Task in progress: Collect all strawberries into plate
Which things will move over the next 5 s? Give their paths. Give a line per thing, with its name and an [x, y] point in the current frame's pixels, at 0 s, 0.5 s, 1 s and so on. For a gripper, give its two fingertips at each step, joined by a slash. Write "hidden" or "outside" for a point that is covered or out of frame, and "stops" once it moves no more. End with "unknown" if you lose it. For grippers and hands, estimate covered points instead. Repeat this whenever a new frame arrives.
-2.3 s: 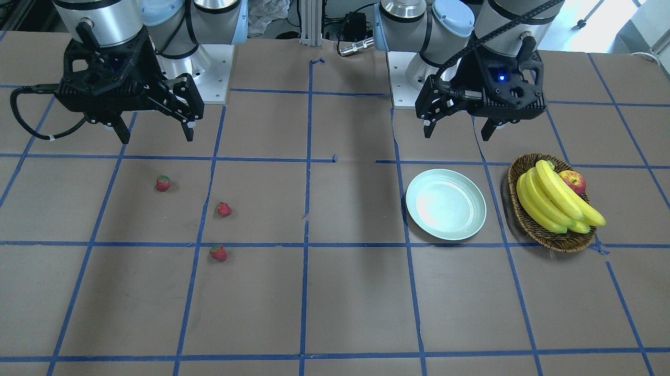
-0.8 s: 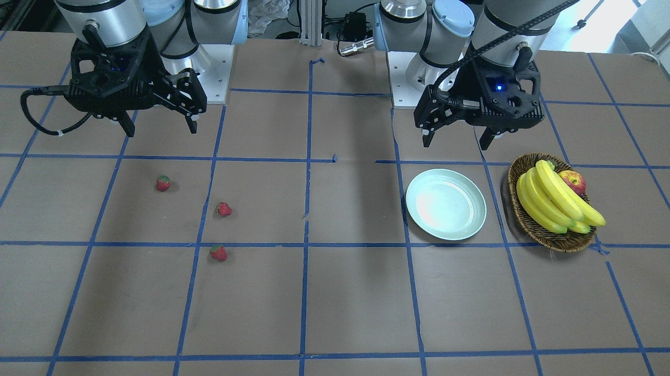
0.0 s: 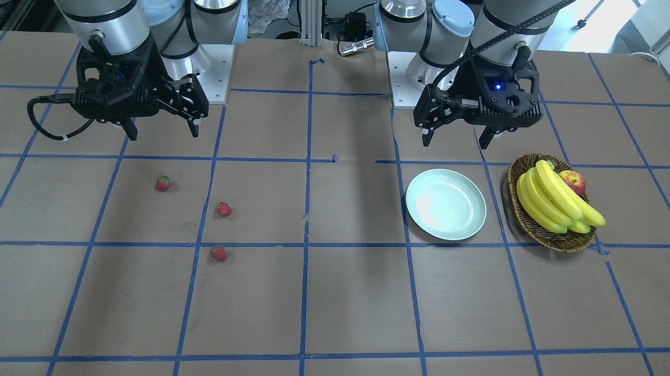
red strawberry: [162, 184] [162, 184] [162, 184] [162, 184] [163, 184] [163, 185] [172, 196] [184, 209] hidden hidden hidden
robot's right gripper: [192, 139]/[136, 142] [165, 168]/[116, 168] [176, 185]/[136, 186] [182, 181]/[145, 185] [183, 182]/[148, 185] [172, 186]/[157, 187] [162, 195]/[148, 197] [185, 210]/[170, 212] [259, 208]/[245, 208] [319, 206]/[307, 206] [339, 203]/[320, 203]

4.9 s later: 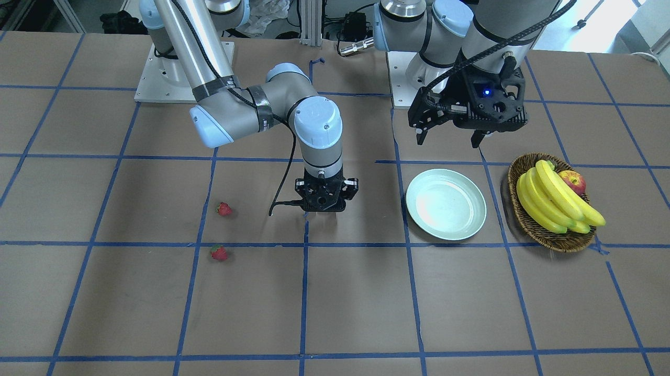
red strawberry: [219, 254] [219, 254] [219, 254] [219, 254] [219, 254] [259, 241] [304, 226] [335, 214] [348, 207] stops
robot's right gripper: [337, 204]/[321, 203] [329, 208]/[293, 207] [262, 231]/[224, 230] [236, 243]/[197, 244] [232, 247]/[202, 248] [227, 255]/[214, 255] [291, 241]/[277, 240] [348, 205]/[336, 205] [360, 200]/[335, 200] [317, 225]/[281, 221] [244, 219]/[206, 218]

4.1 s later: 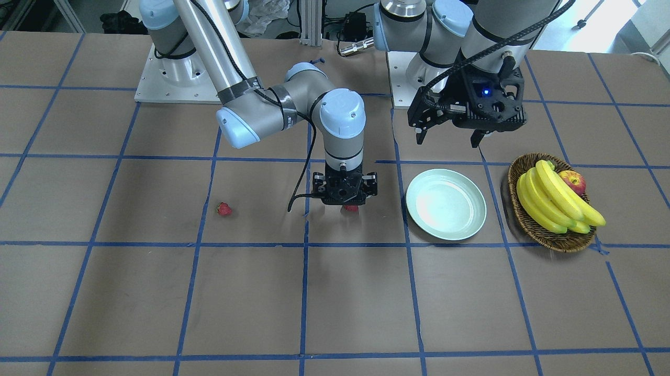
red strawberry: [223, 209] [223, 209] [223, 209] [228, 210] [250, 213] [270, 216] hidden hidden hidden [323, 215] [323, 215]
robot's right gripper: [360, 201]/[329, 200] [295, 230]/[258, 226] [239, 216]/[202, 215] [234, 211]/[205, 211] [232, 215]/[218, 215] [282, 219]/[267, 218] [323, 218]/[310, 217] [335, 214]/[306, 212] [277, 224]/[239, 224] [179, 212]/[137, 219] [152, 169]/[102, 178]

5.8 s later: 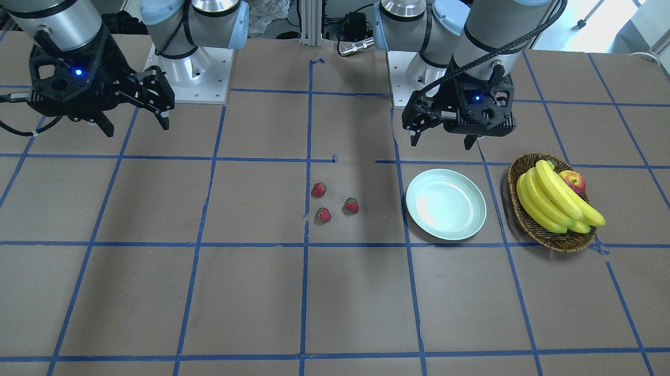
robot's left gripper: [463, 146]/[415, 143] [463, 146]/[414, 143] [463, 145]/[415, 142] [462, 147]/[414, 144] [460, 149]/[413, 146] [433, 165]/[388, 161] [394, 189]/[356, 189] [376, 202]/[343, 201] [368, 206]/[342, 205] [369, 208]/[357, 208] [424, 208]/[411, 207]
robot's right gripper: [170, 127]/[120, 132] [183, 125]/[129, 129] [180, 125]/[127, 129] [174, 125]/[120, 128] [173, 140]/[117, 142] stops

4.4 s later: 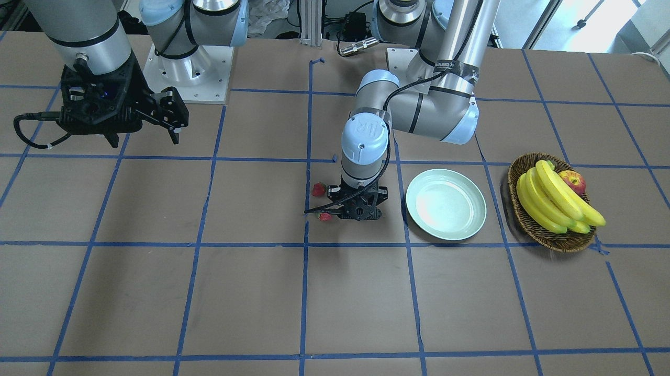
red strawberry: [323, 215] [323, 215] [323, 215] [323, 215] [323, 215] [323, 215] [323, 215] [363, 212] [404, 209] [413, 203] [423, 197]
robot's left gripper: [365, 208]/[353, 208] [409, 209]/[397, 209] [444, 202]/[431, 201] [437, 202]/[400, 201] [375, 205]/[339, 210] [347, 214]/[313, 218] [339, 215]/[313, 218] [338, 211]/[325, 212] [409, 204]/[395, 205] [438, 192]/[422, 192] [418, 191]/[383, 195]

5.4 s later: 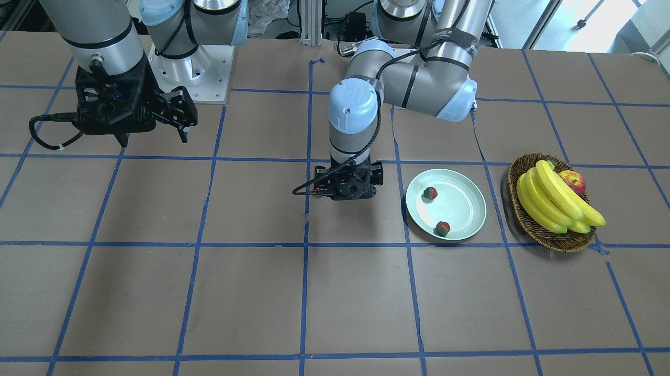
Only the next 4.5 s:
red strawberry: [318, 190] hidden hidden hidden hidden hidden hidden hidden [451, 194] [451, 194]
robot's left gripper: [367, 190]/[331, 192] [341, 188]/[307, 188] [332, 191]/[313, 191] [348, 196]/[335, 197] [421, 200]/[408, 200] [442, 197]/[419, 195] [466, 196]/[424, 195] [451, 178]/[404, 175] [439, 154]/[388, 148] [451, 149]/[401, 147]
robot's right gripper: [183, 139]/[128, 143] [184, 139]/[129, 143] [184, 139]/[129, 143] [183, 139]/[128, 143] [184, 139]/[129, 143] [183, 139]/[129, 143] [183, 139]/[129, 143] [184, 139]/[129, 143] [200, 134]/[145, 139] [194, 128]/[135, 133]

